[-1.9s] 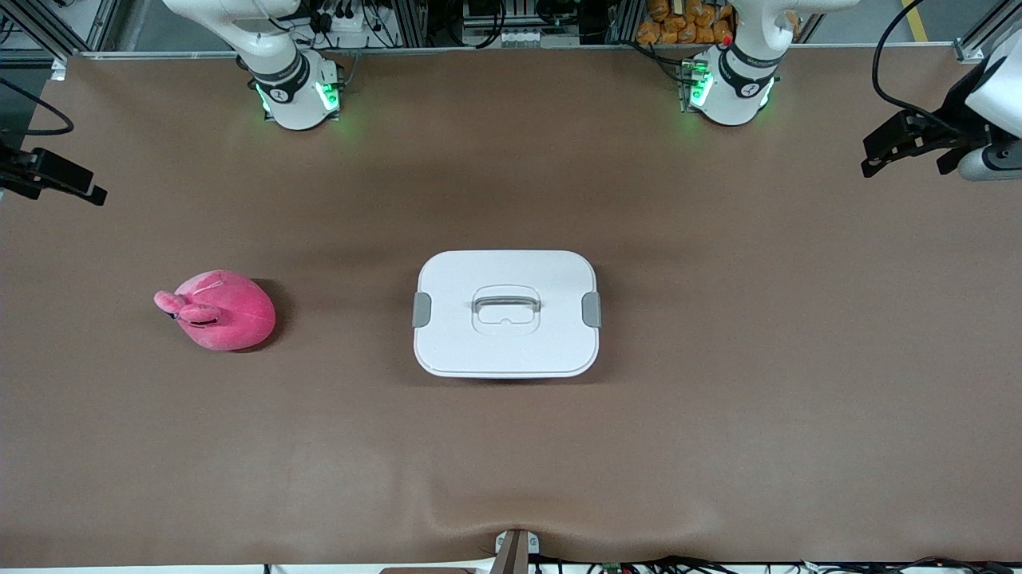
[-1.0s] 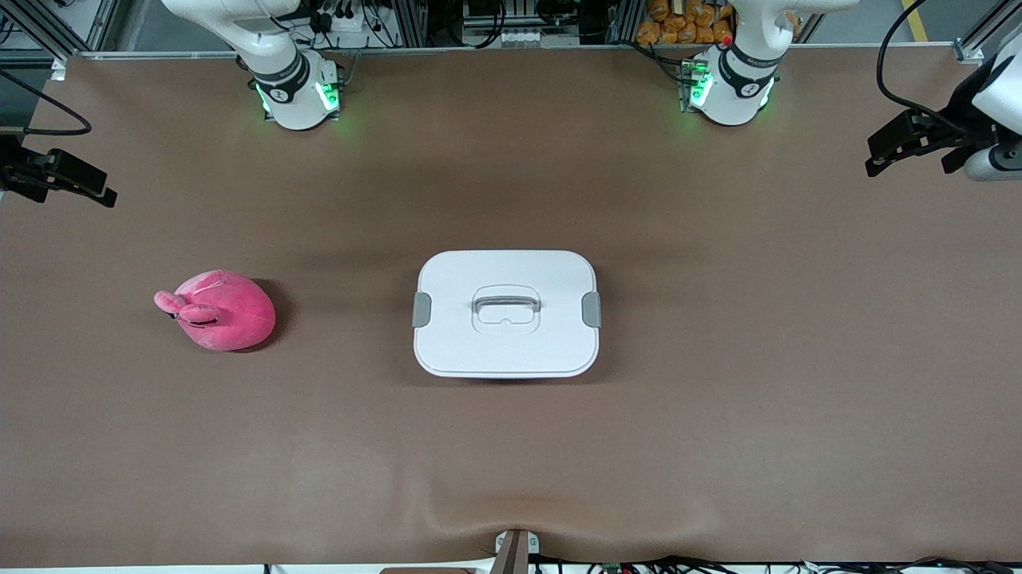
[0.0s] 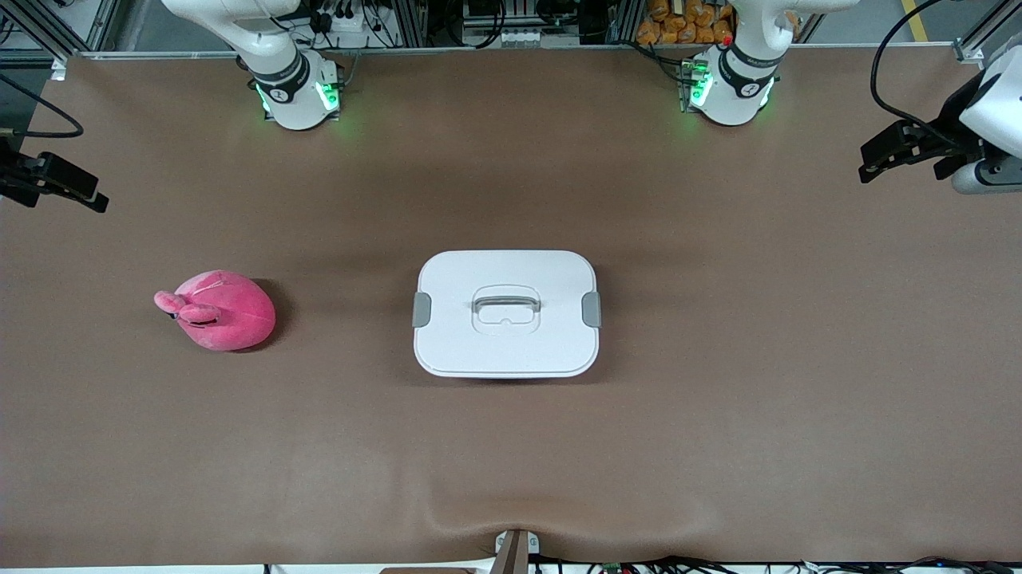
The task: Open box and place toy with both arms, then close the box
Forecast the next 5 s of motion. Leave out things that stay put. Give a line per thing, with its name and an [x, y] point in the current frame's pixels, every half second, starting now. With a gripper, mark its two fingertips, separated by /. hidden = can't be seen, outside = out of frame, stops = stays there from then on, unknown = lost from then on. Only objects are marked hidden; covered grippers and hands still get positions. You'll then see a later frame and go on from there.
robot's left gripper: [863, 178]/[932, 175] [856, 183]/[923, 178] [853, 188]/[921, 182] [809, 210]/[872, 197] [746, 231]/[803, 211] [693, 248]/[743, 220] [642, 258]/[686, 226] [600, 267]/[634, 229] [560, 284]/[580, 240] [539, 296]/[547, 255] [522, 305]/[523, 273]
robot's right gripper: [38, 201]/[103, 206] [39, 202]/[104, 207] [48, 207]/[114, 210] [71, 226]/[133, 229] [78, 232]/[140, 235] [106, 242]/[166, 244] [133, 252]/[191, 254] [157, 268]/[211, 270] [155, 271]/[203, 266] [155, 296]/[196, 267] [152, 316]/[181, 272]

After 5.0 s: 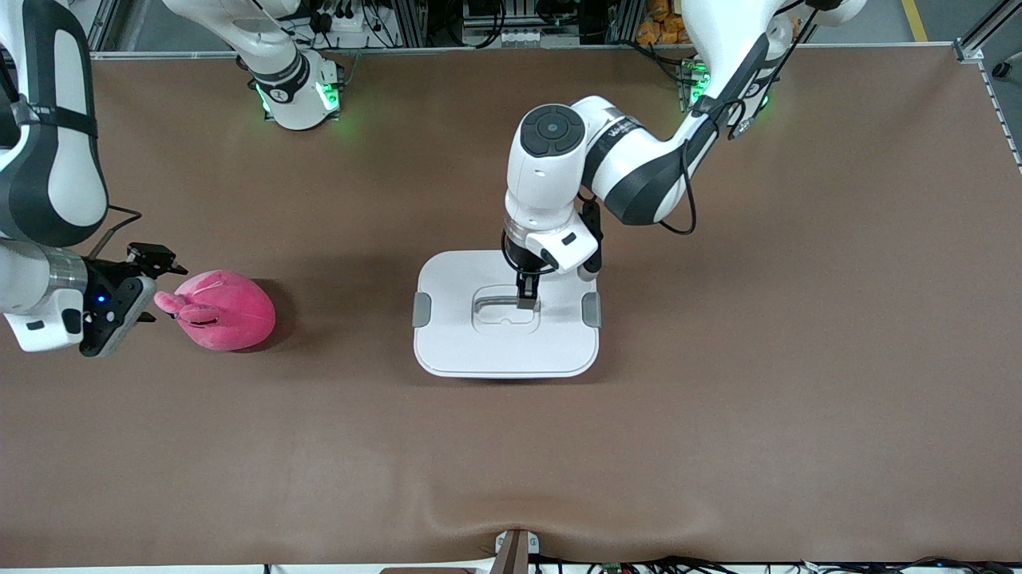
white box lid with grey handle: [506, 314] [506, 314] [506, 314] [506, 314] [506, 314] [506, 314] [506, 314] [506, 314] [505, 317] [509, 319] [546, 328]
pink plush toy: [220, 309] [220, 309] [220, 309] [220, 309] [222, 309] [222, 312] [218, 318] [213, 324] [209, 329] [212, 327] [216, 322]
robot's left gripper: [522, 304]/[524, 272] [515, 307]/[514, 276] [507, 310]/[507, 283] [506, 309]/[506, 291] [506, 305]/[506, 297] [506, 303]/[506, 300] [506, 303]/[506, 300] [506, 304]/[506, 301] [506, 305]/[506, 302] [508, 305]/[508, 302] [546, 316]/[547, 312]
robot's right gripper: [151, 314]/[181, 271] [171, 335]/[186, 287] [185, 344]/[193, 297] [191, 342]/[196, 295] [200, 333]/[203, 290] [206, 316]/[206, 308] [204, 315]/[204, 309] [189, 322]/[191, 317] [178, 326]/[180, 321] [182, 323]/[185, 317] [183, 320]/[186, 315]

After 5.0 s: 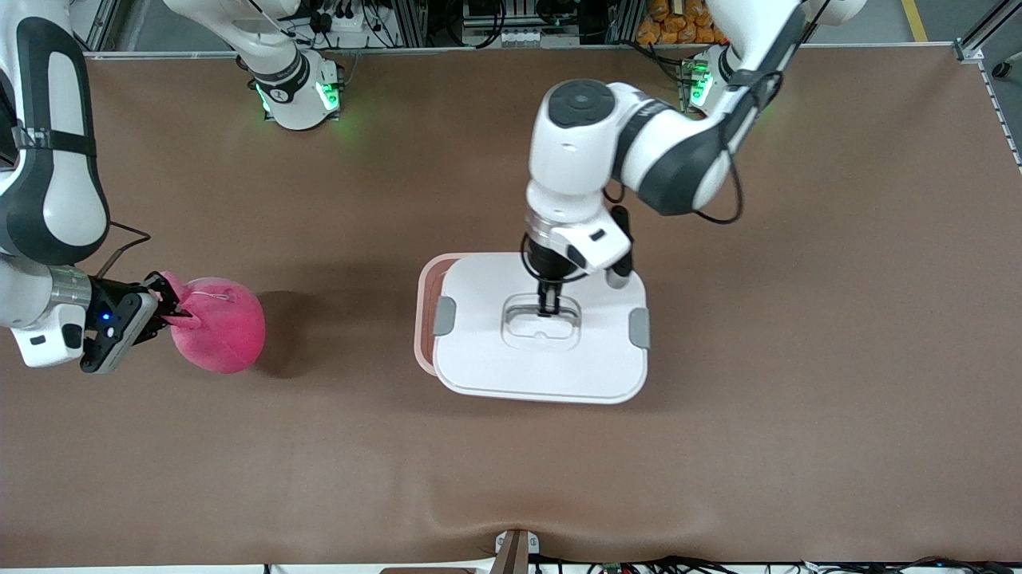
white box lid with grey handle: [541, 327] [616, 338] [678, 339] [736, 332] [781, 330] [818, 327] [827, 327] [827, 327] [829, 327] [835, 327] [838, 327]
pink plush toy: [214, 322] [241, 314] [289, 311] [348, 298] [418, 300] [448, 303] [466, 300] [470, 307] [470, 316] [471, 319] [477, 322]
robot's left gripper: [542, 314]/[542, 310] [620, 327]/[621, 324] [682, 332]/[684, 328] [746, 327]/[749, 323] [792, 328]/[795, 325] [832, 325]/[835, 323] [837, 326]/[840, 324] [839, 327]/[842, 325] [844, 327]/[847, 325] stops
robot's right gripper: [183, 320]/[186, 315] [211, 314]/[215, 309] [260, 311]/[265, 307] [320, 295]/[326, 292] [393, 291]/[399, 289] [433, 298]/[439, 296] [454, 292]/[459, 290] [453, 300]/[459, 298] [453, 313]/[459, 311] [450, 318]/[455, 316] [450, 323]/[455, 321]

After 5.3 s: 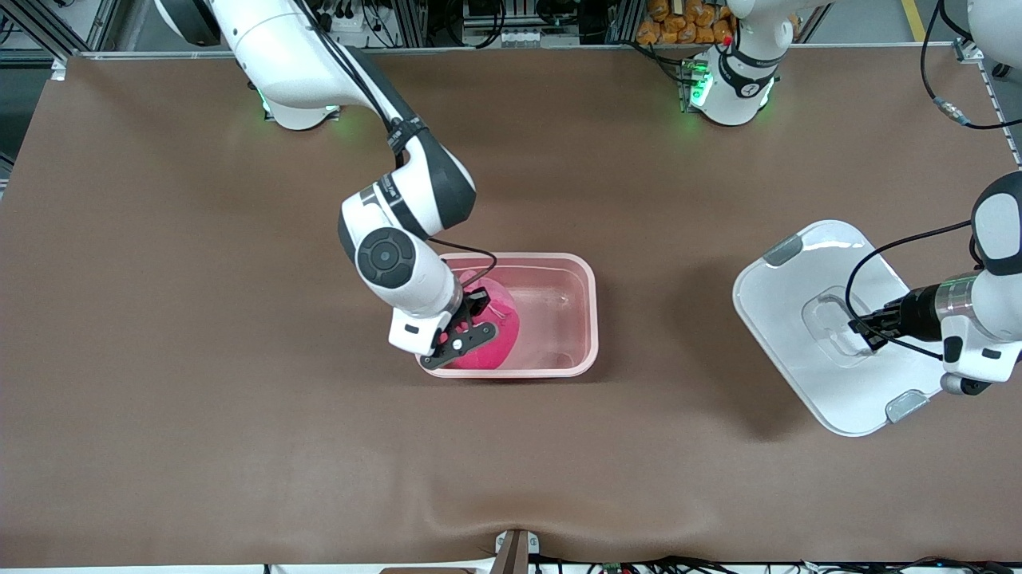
white box lid with grey handle: [840, 327] [842, 327] [845, 327] [848, 327] [848, 327] [848, 327] [848, 328] [839, 328] [801, 325] [764, 321] [723, 319]
pink plush toy: [481, 324] [498, 325] [515, 325] [528, 324] [518, 325] [497, 323] [504, 323] stops
robot's left gripper: [854, 327]/[857, 325] [854, 327]/[857, 325] [863, 327]/[866, 325] [863, 327]/[866, 325] [863, 327]/[866, 325] [863, 327]/[866, 325] [863, 327]/[866, 325] [861, 328]/[864, 326] [821, 327]/[823, 325] [779, 321]/[781, 318] [740, 319]/[741, 315]
robot's right gripper: [463, 324]/[468, 321] [492, 327]/[497, 325] [533, 327]/[538, 326] [554, 324]/[559, 322] [546, 330]/[568, 322] [524, 343]/[566, 329] [517, 353]/[562, 338] [417, 352]/[467, 345] [258, 311]/[312, 308] [91, 268]/[149, 262] [45, 218]/[111, 214]

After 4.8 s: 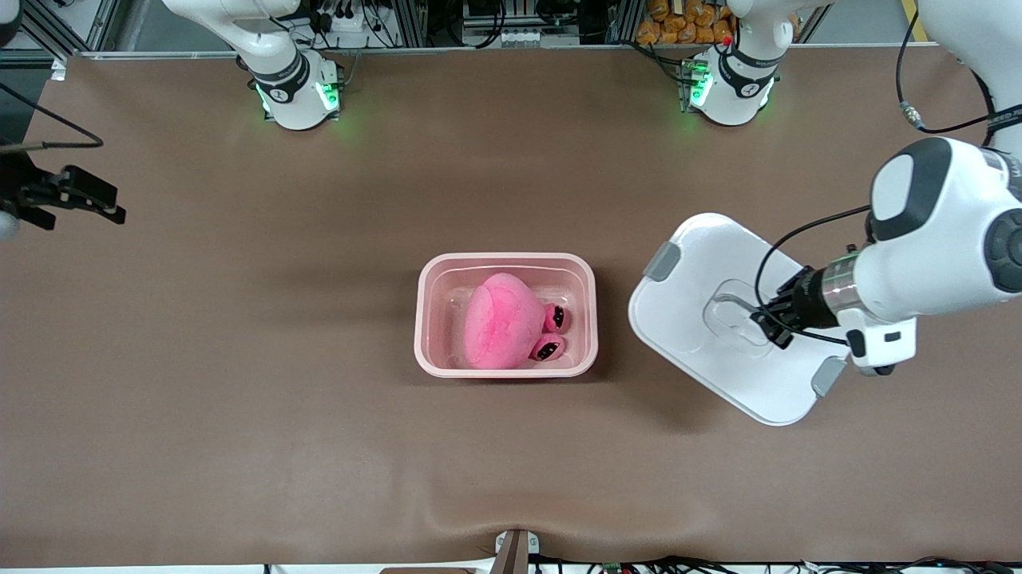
white box lid with grey handle: [743, 319] [687, 319] [640, 316] [600, 318] [560, 320] [521, 322] [512, 320] [506, 319] stops
robot's left gripper: [756, 319]/[758, 315] [700, 318]/[702, 314] [652, 313]/[653, 309] [589, 314]/[589, 310] [542, 311]/[542, 308] [521, 313]/[520, 309] [512, 310]/[512, 307] [506, 307]/[506, 304] stops
robot's right gripper: [56, 225]/[121, 219] [44, 207]/[108, 203] [40, 185]/[104, 186] [33, 176]/[98, 180] [20, 174]/[83, 179] stops

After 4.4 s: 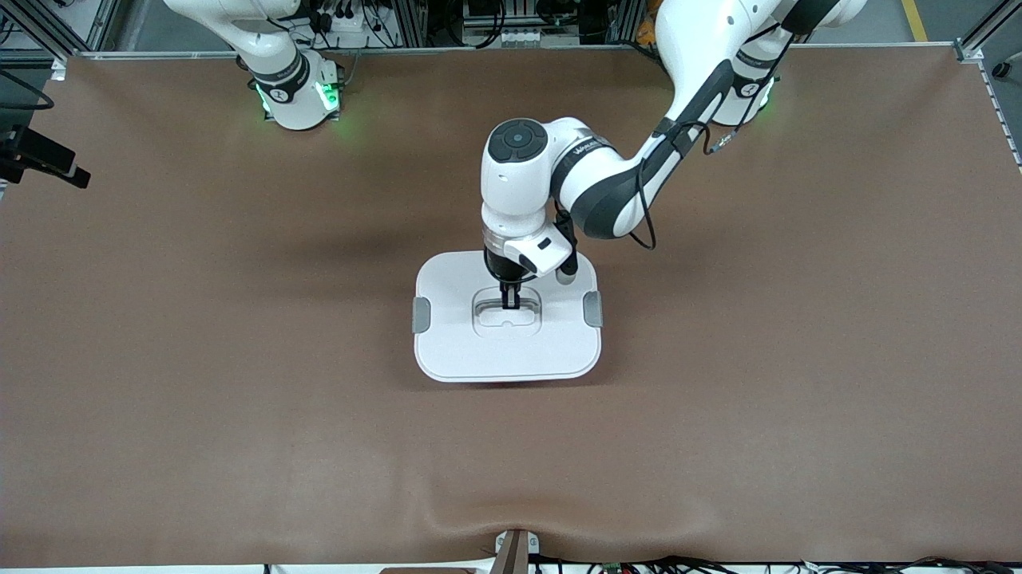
robot's left gripper: [507, 305]/[507, 302] [505, 302]/[505, 299] [503, 299]/[503, 296] [504, 299]/[504, 296] [504, 299]/[504, 296] [506, 304]/[506, 290] [507, 313]/[506, 273] [521, 312]/[524, 269] [579, 324]/[591, 277] [657, 325]/[681, 277] [728, 310]/[766, 269]

